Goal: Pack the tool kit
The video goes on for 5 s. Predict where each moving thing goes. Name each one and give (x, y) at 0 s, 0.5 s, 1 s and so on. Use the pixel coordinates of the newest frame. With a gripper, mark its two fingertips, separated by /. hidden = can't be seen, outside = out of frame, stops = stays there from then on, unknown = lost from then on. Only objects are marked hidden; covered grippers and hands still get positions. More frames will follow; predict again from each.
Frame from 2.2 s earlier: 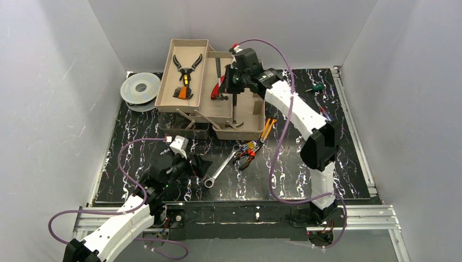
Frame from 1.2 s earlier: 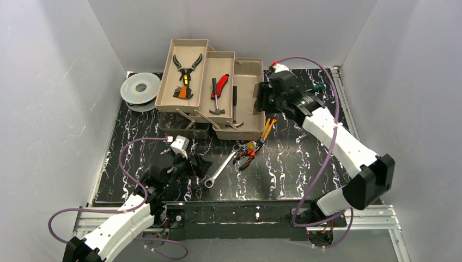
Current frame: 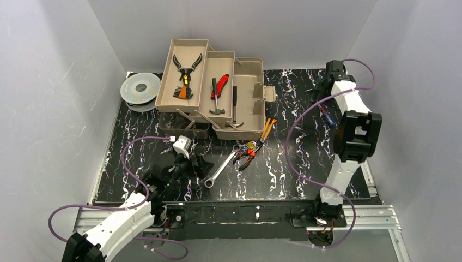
blue and red screwdriver: (326, 114) (323, 115) (319, 116) (294, 110) (261, 104) (255, 116) (253, 119) stops
orange utility knife: (268, 130) (268, 130) (268, 130) (268, 130) (268, 130) (268, 130) (268, 130) (268, 130) (267, 130) (274, 133) (290, 142)
robot's right gripper: (316, 103)/(334, 109) (317, 112)/(332, 117) (319, 119)/(320, 120) (290, 106)/(292, 106) (254, 102)/(256, 102) (245, 105)/(255, 106) (278, 120)/(295, 126) (271, 123)/(285, 131) (266, 117)/(277, 125) (271, 121)/(276, 124) (285, 131)/(297, 135)

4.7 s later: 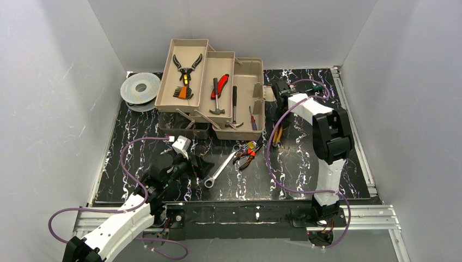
orange utility knife: (278, 135) (290, 142) (289, 134) (277, 117) (253, 106) (243, 107) (243, 111) stops
red and black pliers: (248, 156) (248, 156) (248, 156) (248, 156) (248, 156) (248, 156) (248, 156) (248, 156) (248, 156) (249, 157) (259, 154)
robot's right gripper: (278, 124)/(284, 126) (284, 132)/(297, 135) (294, 129)/(296, 130) (277, 106)/(281, 107) (249, 96)/(252, 97) (237, 93)/(248, 96) (256, 109)/(269, 112) (259, 148)/(273, 154) (248, 154)/(259, 158) (247, 160)/(252, 162) (266, 161)/(267, 161)

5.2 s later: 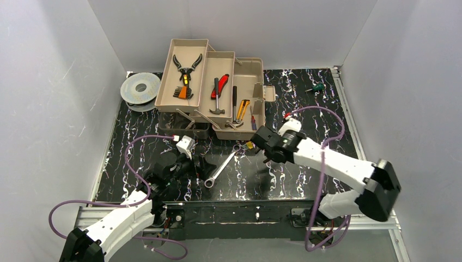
red and black pliers: (266, 150) (269, 133) (263, 115) (243, 100) (226, 93) (216, 91) (216, 97) stops
robot's left gripper: (202, 158)/(217, 166) (199, 158)/(214, 165) (196, 158)/(212, 165) (197, 157)/(212, 165) (197, 157)/(212, 165) (196, 157)/(211, 165) (196, 157)/(211, 164) (196, 157)/(211, 165) (197, 161)/(212, 168) (202, 162)/(219, 171) (208, 165)/(225, 175)
robot's right gripper: (274, 153)/(274, 153) (274, 132)/(274, 132) (266, 121)/(266, 121) (250, 105)/(250, 105) (231, 96)/(232, 96) (219, 94)/(220, 94) (213, 100)/(224, 99) (236, 98)/(249, 96) (258, 137)/(272, 134) (262, 144)/(275, 143) (263, 150)/(275, 148)

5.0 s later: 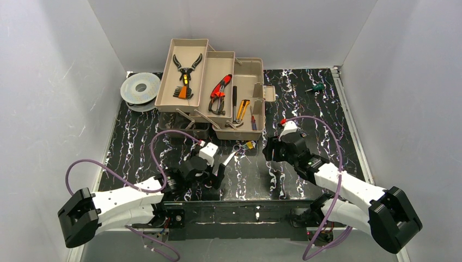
silver wrench: (222, 166) (222, 166) (222, 166) (223, 167) (222, 168) (222, 172) (222, 173) (228, 178) (249, 146) (257, 114) (250, 109)
robot's left gripper: (208, 165)/(225, 176) (206, 169)/(223, 178) (213, 169)/(224, 175) (222, 171)/(223, 171) (219, 171)/(220, 172) (219, 175)/(221, 176) (219, 175)/(221, 176) (223, 176)/(225, 177) (210, 163)/(224, 171) (204, 165)/(219, 172) (200, 164)/(216, 172)
robot's right gripper: (263, 150)/(275, 148) (262, 145)/(274, 144) (262, 145)/(274, 144) (256, 148)/(270, 149) (247, 154)/(260, 155) (231, 161)/(241, 168) (224, 162)/(232, 170) (227, 167)/(227, 167) (248, 140)/(248, 140) (258, 95)/(259, 95) (246, 97)/(256, 98)

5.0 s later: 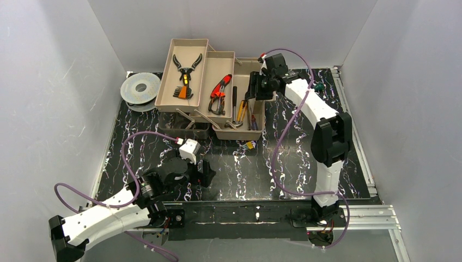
small claw hammer: (219, 99) (219, 99) (219, 99) (219, 99) (219, 99) (219, 98) (219, 98) (219, 98) (219, 98) (224, 101) (228, 103)
red and black pliers: (217, 97) (217, 97) (217, 97) (217, 97) (217, 97) (218, 96) (218, 96) (218, 96) (218, 96) (222, 99) (227, 101)
hex key set in yellow holder: (248, 146) (248, 146) (248, 146) hidden hidden hidden hidden (273, 140) stops
beige cantilever toolbox with translucent lid: (211, 93) (211, 93) (211, 93) (211, 93) (211, 93) (211, 92) (211, 91) (211, 91) (211, 91) (216, 93) (220, 96)
robot's left gripper: (200, 164)/(216, 172) (198, 162)/(214, 169) (199, 162)/(216, 169) (193, 161)/(210, 167) (189, 161)/(206, 167) (189, 161)/(206, 167) (188, 161)/(205, 167) (178, 158)/(198, 162) (157, 150)/(179, 148) (148, 140)/(170, 132) (148, 128)/(157, 112)
robot's right gripper: (245, 97)/(256, 98) (261, 100)/(274, 101) (263, 137)/(279, 138) (250, 147)/(265, 148) (238, 146)/(253, 146) (259, 146)/(274, 149) (278, 139)/(292, 146) (262, 110)/(276, 114) (262, 119)/(265, 119) (270, 123)/(270, 123) (274, 124)/(274, 124)

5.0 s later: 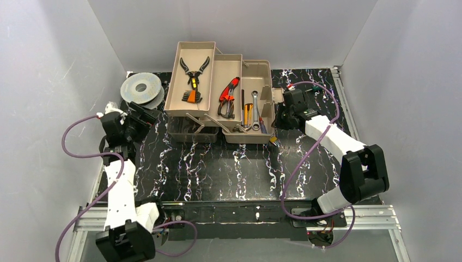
small claw hammer: (228, 103) (228, 103) (228, 103) (228, 103) (228, 105) (230, 108) (231, 114) hidden hidden hidden hidden
blue and red screwdriver: (261, 122) (261, 122) (261, 122) (261, 122) (259, 124) (255, 129) (250, 134) (248, 139) hidden hidden hidden
red and black pliers: (227, 101) (227, 101) (227, 101) (227, 101) (227, 103) (228, 106) (230, 112) hidden hidden hidden hidden
silver wrench: (256, 111) (256, 111) (256, 111) (256, 111) (253, 112) (249, 116) (245, 120) hidden hidden hidden hidden
beige cantilever toolbox with translucent lid: (220, 96) (220, 96) (220, 96) (220, 96) (219, 97) (216, 98) (214, 98) (218, 97) (229, 100) (235, 106) (235, 107)
robot's left gripper: (149, 126)/(159, 112) (153, 134)/(158, 120) (170, 130)/(174, 122) (173, 122)/(175, 120) (170, 122)/(171, 122) (162, 115)/(163, 115) (168, 103)/(168, 103) (197, 100)/(197, 100) (233, 111)/(238, 115) (255, 135)/(271, 150) (209, 113)/(228, 117)
robot's right gripper: (274, 125)/(274, 125) (273, 125)/(273, 125) (273, 125)/(273, 125) (272, 125)/(272, 125) (271, 126)/(271, 126) (265, 130)/(265, 130) (256, 137)/(256, 137) (244, 136)/(258, 137) (277, 122)/(291, 127) (286, 121)/(299, 126) (266, 110)/(278, 115)

